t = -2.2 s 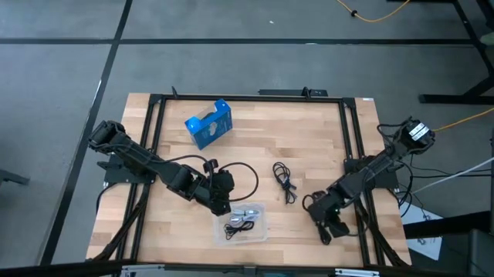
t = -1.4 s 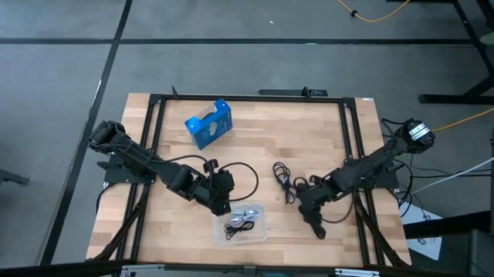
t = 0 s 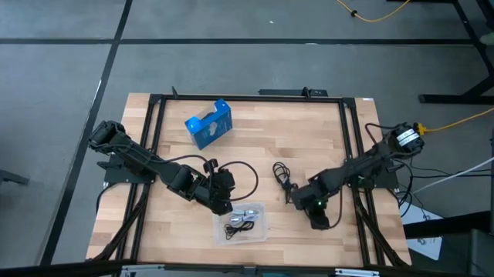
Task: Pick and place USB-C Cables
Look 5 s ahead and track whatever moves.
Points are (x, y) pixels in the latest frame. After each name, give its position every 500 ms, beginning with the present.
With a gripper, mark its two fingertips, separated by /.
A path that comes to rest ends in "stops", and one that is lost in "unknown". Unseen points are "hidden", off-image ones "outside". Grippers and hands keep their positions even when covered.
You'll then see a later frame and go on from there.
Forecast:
robot's right gripper: (314, 220)/(313, 215) (305, 195)/(306, 190) (312, 183)/(313, 177) (323, 184)/(325, 179) (314, 190)/(316, 185) (309, 189)/(310, 184) (314, 194)/(316, 189) (313, 199)/(316, 195) (315, 186)/(318, 182) (318, 176)/(322, 172) (313, 184)/(317, 180)

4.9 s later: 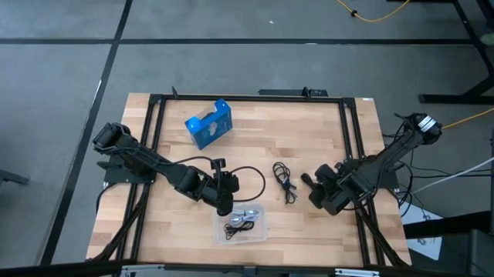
robot's left gripper: (236, 180)/(237, 186) (236, 180)/(237, 186) (236, 180)/(237, 186) (236, 180)/(237, 186) (236, 180)/(237, 186) (236, 180)/(237, 186) (236, 180)/(237, 186) (236, 180)/(237, 186) (236, 180)/(237, 186) (236, 180)/(237, 186) (223, 173)/(223, 178)

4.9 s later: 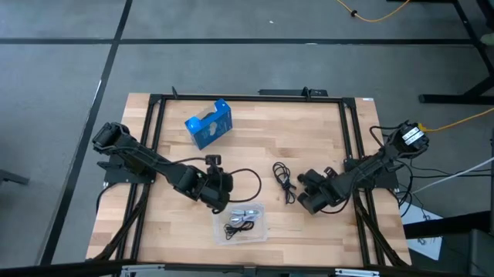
tightly bundled black cable: (310, 185) (309, 182) hidden (275, 195) (246, 218) (239, 221) stops
robot's left gripper: (227, 175)/(227, 180) (203, 158)/(204, 164) (202, 152)/(203, 157) (190, 150)/(192, 156) (191, 149)/(194, 154) (192, 150)/(194, 155) (194, 151)/(196, 156) (198, 153)/(200, 158) stops
robot's right gripper: (307, 186)/(311, 183) (308, 180)/(309, 179) (301, 177)/(301, 177) (273, 197)/(273, 197) (245, 219)/(245, 219) (245, 223)/(244, 216) (283, 172)/(286, 167) (297, 162)/(301, 158) (279, 170)/(282, 166) stops

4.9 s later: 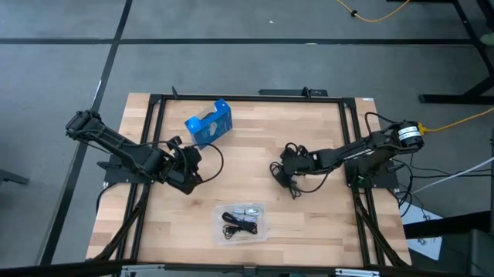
loosely coiled black cable: (285, 179) (286, 178) (275, 178) (257, 206) (245, 223) (242, 224) stops
robot's right gripper: (279, 166)/(281, 163) (280, 165)/(280, 164) (265, 163)/(265, 163) (247, 195)/(247, 195) (229, 216)/(229, 215) (233, 214)/(232, 209) (261, 213)/(260, 209) (290, 219)/(289, 213) (317, 228)/(314, 223) (337, 219)/(333, 215) (343, 217)/(338, 214)

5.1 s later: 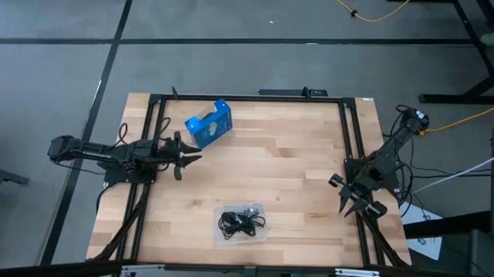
robot's right gripper: (344, 217)/(340, 213) (347, 211)/(343, 208) (336, 205)/(333, 201) (322, 190)/(319, 186) (316, 182)/(315, 177) stops

